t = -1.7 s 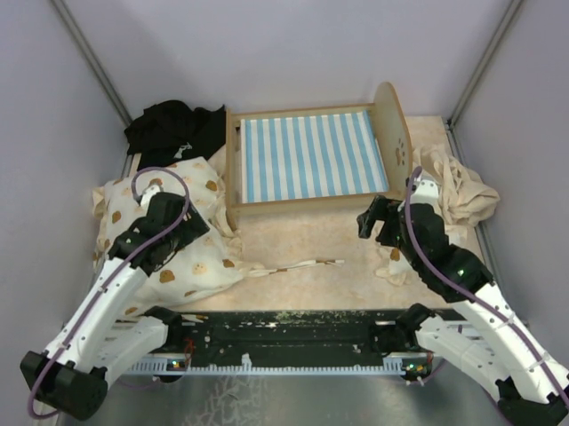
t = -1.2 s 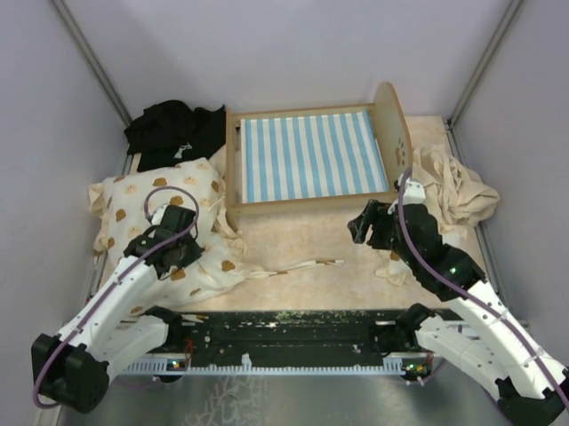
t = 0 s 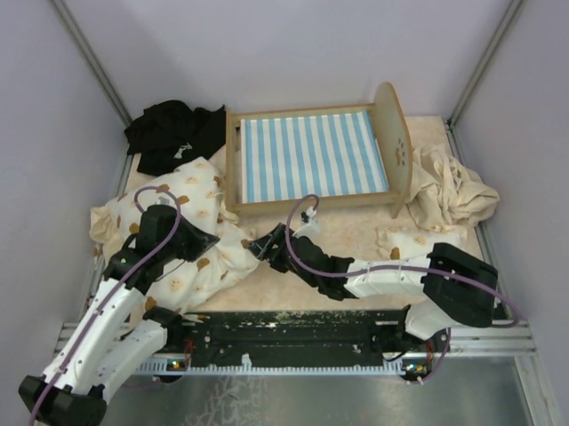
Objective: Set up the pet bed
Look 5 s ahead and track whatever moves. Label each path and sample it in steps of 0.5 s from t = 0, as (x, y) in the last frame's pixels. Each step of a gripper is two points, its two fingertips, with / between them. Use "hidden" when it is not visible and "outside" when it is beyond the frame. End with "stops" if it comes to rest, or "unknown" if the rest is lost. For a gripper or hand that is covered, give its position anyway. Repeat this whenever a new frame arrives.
large bear-print cushion: (174, 240) (218, 257) (255, 274) (264, 278) (271, 262) (284, 236) (307, 187) (307, 189) (309, 174) (311, 160) (312, 153)
robot's left gripper: (218, 239)/(218, 239) (207, 226)/(220, 215) (196, 202)/(220, 196) (185, 200)/(209, 190) (204, 207)/(209, 202) (198, 170)/(198, 170) (187, 144)/(187, 144) (201, 123)/(201, 123) (222, 100)/(222, 100) (233, 94)/(233, 94) (234, 92)/(236, 91)
robot's right gripper: (248, 244)/(261, 251) (288, 232)/(289, 232) (352, 224)/(353, 224) (353, 218)/(354, 217) (349, 216)/(350, 216) (387, 182)/(388, 182) (437, 142)/(439, 142) (418, 107)/(419, 106) (404, 76)/(405, 75) (381, 56)/(382, 55) (368, 56)/(369, 55)

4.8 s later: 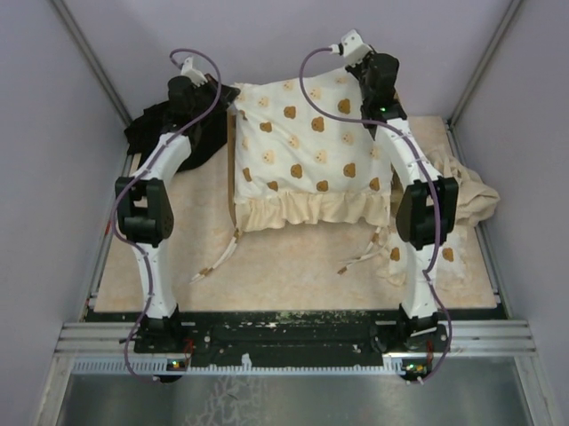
large bear-print cushion: (312, 151) (311, 157) (311, 157) (305, 161) (296, 165) (277, 169) (271, 170) stops
wooden pet bed frame: (321, 155) (321, 155) (321, 155) (314, 159) (304, 164) (286, 168) (279, 169) stops
robot's left gripper: (236, 90)/(236, 90) (221, 107)/(234, 100) (214, 149)/(232, 142) (222, 192)/(235, 188) (215, 193)/(215, 193) (194, 198)/(194, 198) (207, 181)/(222, 179) (261, 205)/(270, 210) (283, 219)/(290, 228) (301, 231)/(307, 246) (310, 219)/(313, 241)
robot's right gripper: (372, 56)/(373, 55) (355, 72)/(377, 60) (358, 103)/(386, 98) (355, 172)/(377, 169) (365, 225)/(378, 229) (366, 225)/(380, 229) (359, 237)/(371, 240) (356, 251)/(364, 256) (357, 251)/(358, 251) (359, 247)/(362, 249) (358, 246)/(362, 249)

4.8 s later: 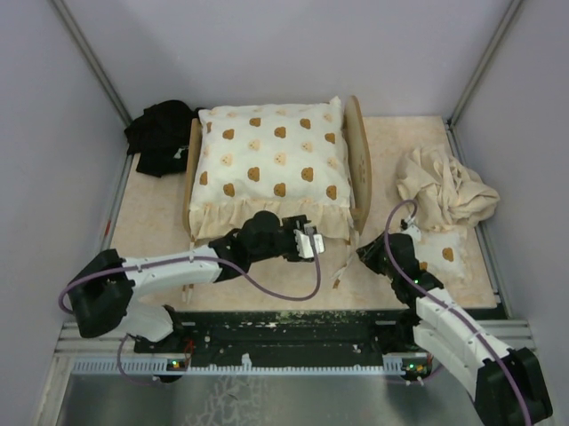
robot's left gripper: (311, 223)/(315, 244) (313, 211)/(316, 232) (319, 214)/(319, 214) (319, 214)/(319, 214) (316, 217)/(320, 235) (319, 219)/(323, 239) (323, 215)/(323, 215) (325, 196)/(325, 196) (309, 186)/(309, 186) (300, 182)/(300, 182) (301, 184)/(301, 184)
robot's right gripper: (358, 250)/(363, 253) (357, 245)/(362, 248) (356, 243)/(363, 248) (354, 246)/(361, 252) (357, 247)/(357, 248) (357, 241)/(358, 241) (357, 241)/(357, 241) (355, 216)/(356, 216) (353, 179)/(353, 179) (346, 172)/(347, 171) (347, 186)/(347, 186)

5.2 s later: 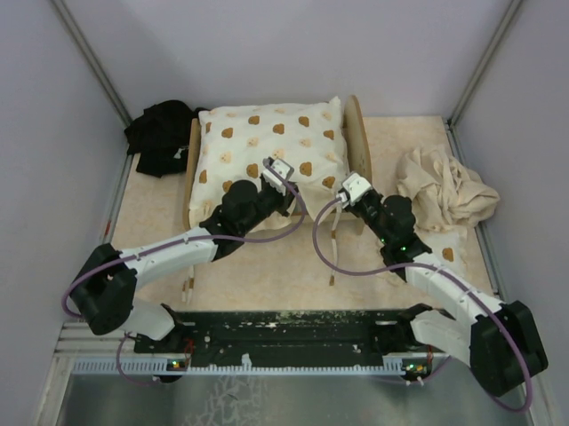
robot's right gripper: (345, 182)/(346, 181) (343, 178)/(343, 177) (344, 168)/(345, 167) (339, 185)/(340, 185) (340, 200)/(348, 195) (348, 227)/(355, 225) (361, 212)/(366, 211) (350, 200)/(355, 198) (341, 202)/(341, 202) (358, 191)/(358, 191) (366, 196)/(369, 196)

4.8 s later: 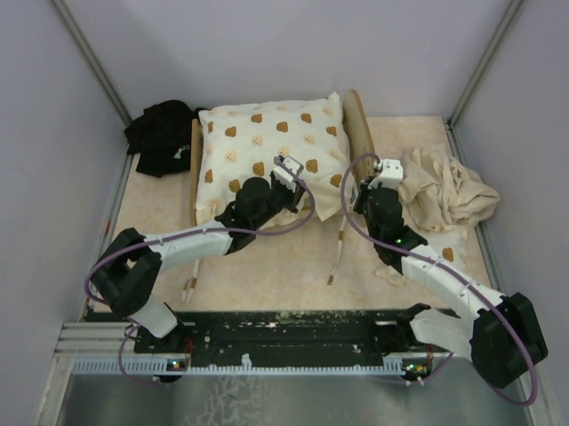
robot's left gripper: (308, 182)/(308, 182) (309, 182)/(309, 182) (309, 184)/(309, 184) (310, 182)/(310, 182) (312, 181)/(312, 181) (312, 178)/(312, 178) (311, 177)/(311, 177) (311, 177)/(311, 177) (317, 178)/(317, 178) (321, 211)/(326, 217) (333, 228)/(338, 239)
robot's right gripper: (361, 187)/(362, 187) (369, 194)/(374, 195) (364, 222)/(368, 224) (352, 217)/(356, 220) (356, 209)/(360, 213) (354, 208)/(357, 214) (359, 207)/(359, 208) (365, 215)/(365, 215) (365, 236)/(365, 236) (359, 228)/(359, 228) (351, 226)/(352, 226)

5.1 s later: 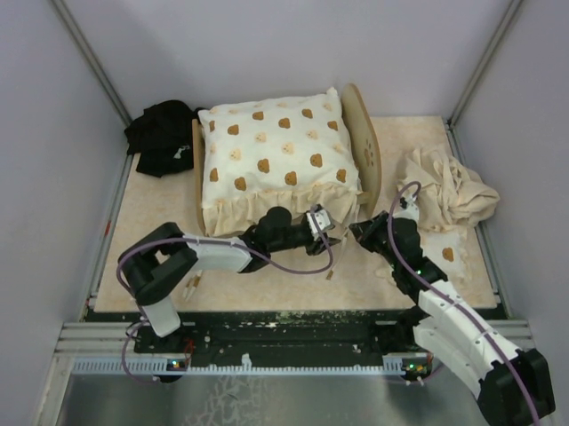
robot's left gripper: (336, 228)/(341, 241) (347, 231)/(347, 231) (337, 229)/(337, 229) (331, 225)/(331, 225) (330, 226)/(330, 226) (325, 222)/(325, 222) (324, 223)/(324, 223) (324, 223)/(324, 223) (324, 226)/(324, 226) (326, 232)/(326, 232) (328, 235)/(328, 235)
robot's right gripper: (351, 225)/(351, 225) (351, 223)/(351, 224) (356, 209)/(366, 207) (351, 223)/(359, 216) (344, 245)/(347, 232) (340, 262)/(337, 250) (340, 268)/(332, 258) (332, 256)/(331, 256) (363, 217)/(363, 216) (371, 217)/(371, 216) (366, 208)/(367, 207)

